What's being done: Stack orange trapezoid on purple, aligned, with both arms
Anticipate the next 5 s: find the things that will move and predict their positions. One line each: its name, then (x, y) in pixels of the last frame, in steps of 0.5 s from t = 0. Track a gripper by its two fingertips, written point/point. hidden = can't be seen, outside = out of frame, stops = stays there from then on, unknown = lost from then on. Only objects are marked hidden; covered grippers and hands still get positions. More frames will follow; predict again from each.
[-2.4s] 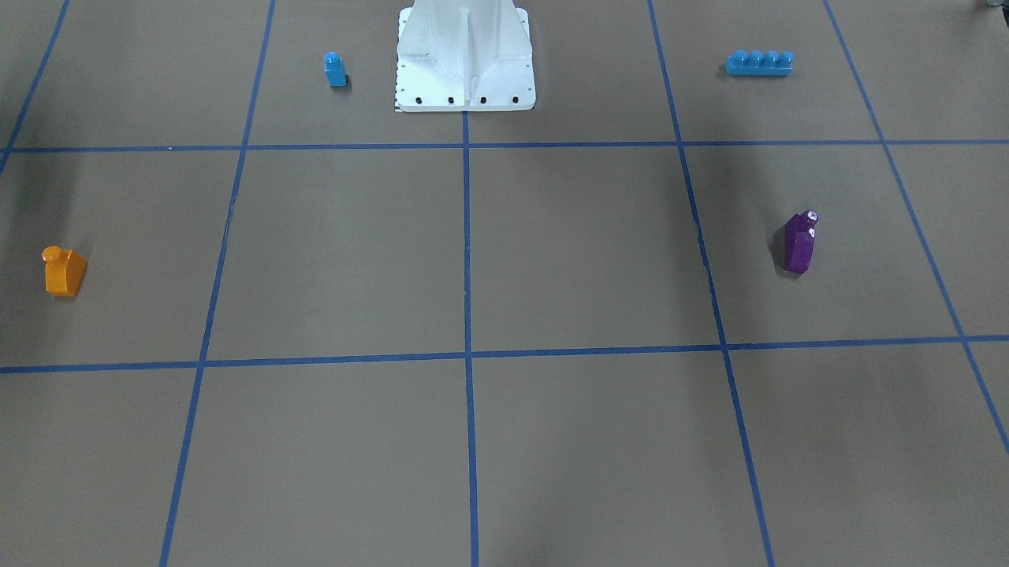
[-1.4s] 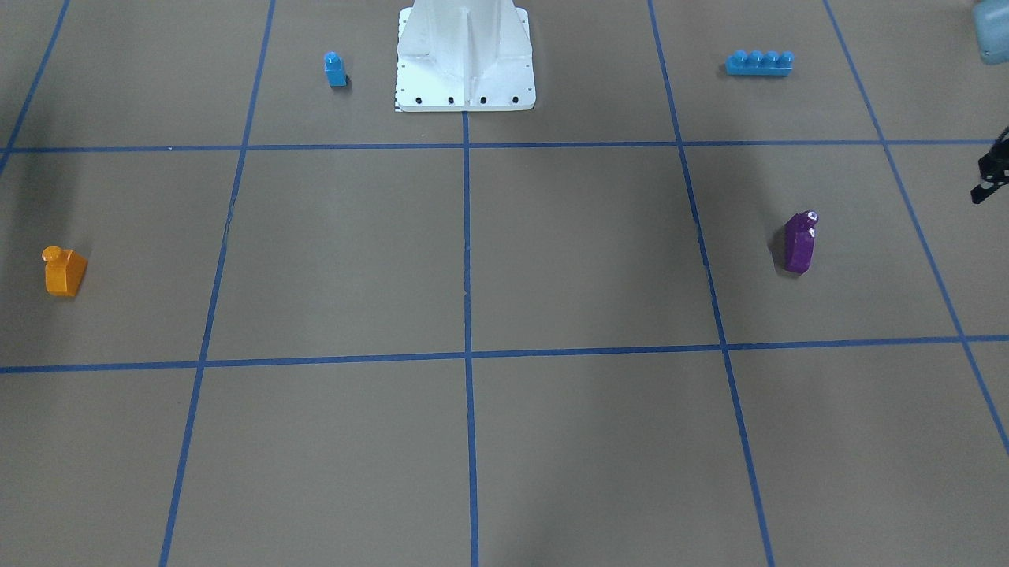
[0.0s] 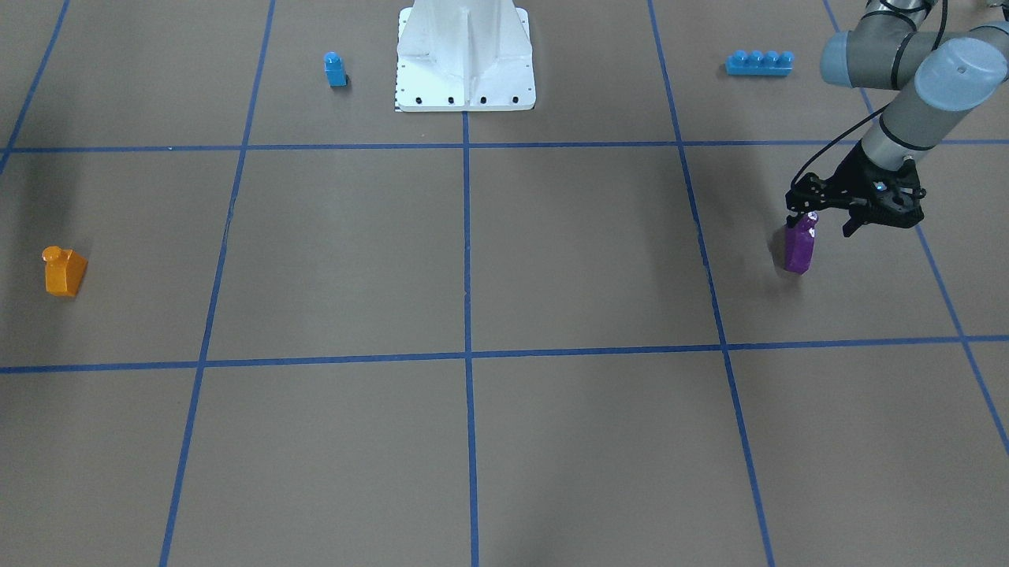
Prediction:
purple trapezoid block: (799, 243) (799, 243) (799, 243) (791, 243) (739, 256) (656, 274) (573, 291) (489, 307) (472, 310) stops
robot's left gripper: (842, 236)/(790, 226) (829, 236)/(779, 227) (822, 238)/(783, 230) (802, 236)/(784, 231) (757, 250)/(738, 243) (631, 260)/(612, 249) (517, 279)/(501, 266) (495, 299)/(479, 287) (490, 300)/(474, 288) (502, 314)/(461, 283) (536, 338)/(482, 303)

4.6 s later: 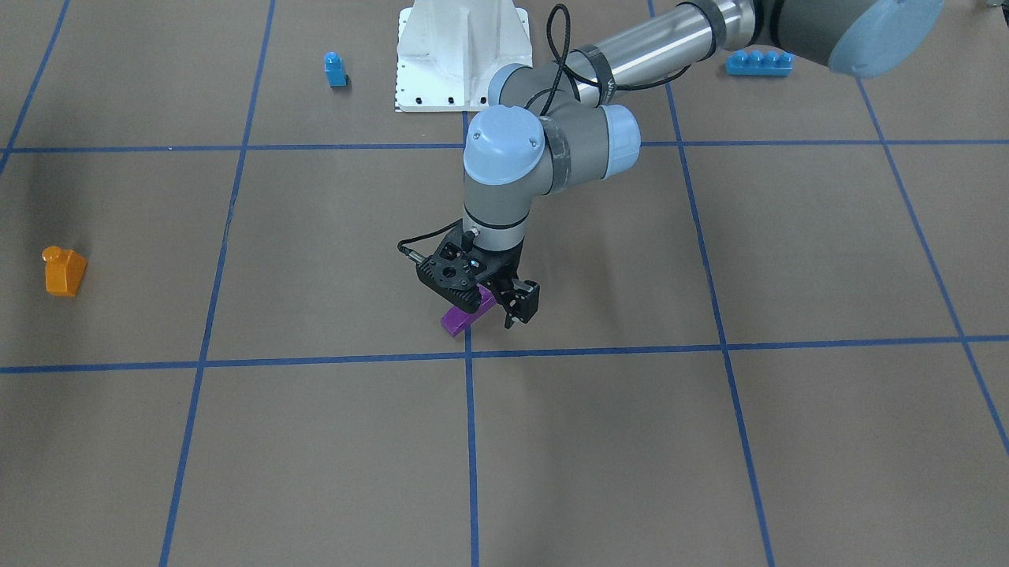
orange trapezoid block: (65, 271) (65, 271) (65, 271) (65, 271) (63, 271) (59, 272) (119, 283) (193, 295) (355, 292) (407, 293) (452, 295)
robot's left gripper: (507, 320)/(462, 288) (545, 336)/(489, 301) (572, 324)/(512, 290) (581, 323)/(521, 289) (581, 322)/(521, 288) (580, 321)/(520, 287) (593, 321)/(534, 287) (701, 312)/(639, 282) (860, 302)/(792, 273) (927, 287)/(859, 257) (931, 285)/(863, 256)
robot's right gripper: outside outside (44, 269)/outside (81, 273)/(27, 272) (96, 269)/(46, 267) (83, 265)/(58, 264) (72, 266)/(52, 265) (191, 287)/(171, 282) (380, 286)/(360, 275) (475, 291)/(457, 278) (505, 304)/(491, 288)

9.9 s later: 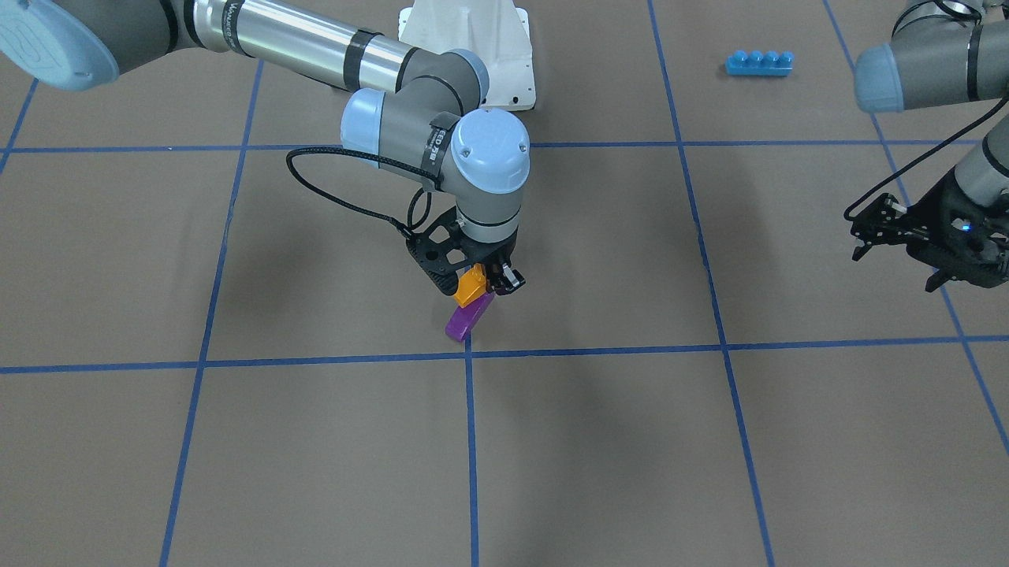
robot's left gripper: (925, 287)/(857, 258) (924, 287)/(857, 258) (924, 287)/(857, 258) (924, 287)/(857, 258) (924, 287)/(857, 258) (924, 287)/(857, 258) (924, 287)/(857, 258) (924, 288)/(857, 258) (926, 286)/(859, 256) (983, 272)/(912, 245) outside/(971, 217)
robot's right gripper: (494, 291)/(481, 276) (491, 294)/(478, 278) (490, 296)/(476, 281) (487, 297)/(474, 283) (488, 298)/(474, 284) (487, 299)/(474, 284) (492, 304)/(468, 279) (506, 302)/(465, 265) (452, 259)/(402, 228) (263, 255)/(200, 234) outside

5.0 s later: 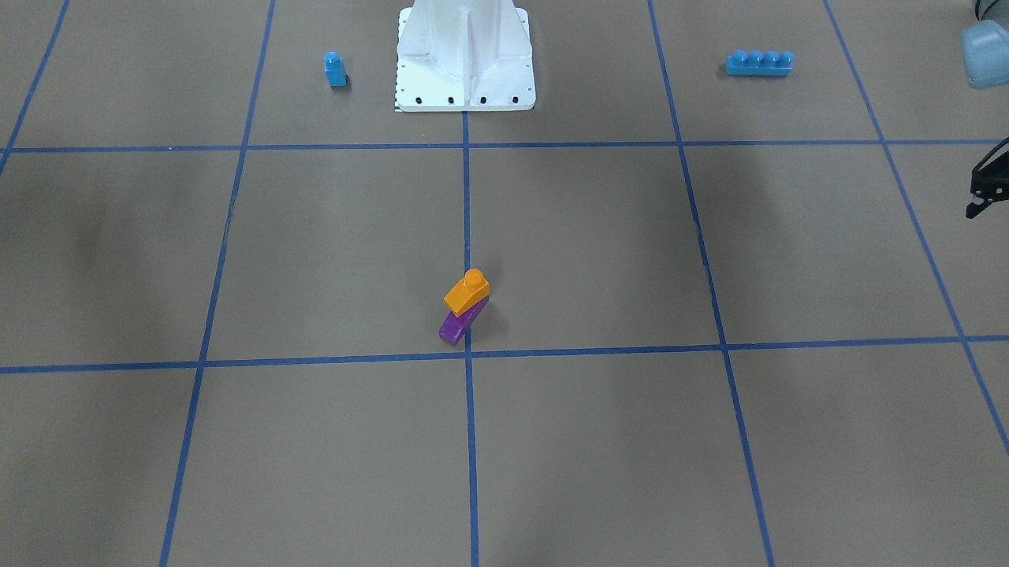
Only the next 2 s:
robot's left gripper: outside/(972, 216) outside/(1000, 202) outside outside outside

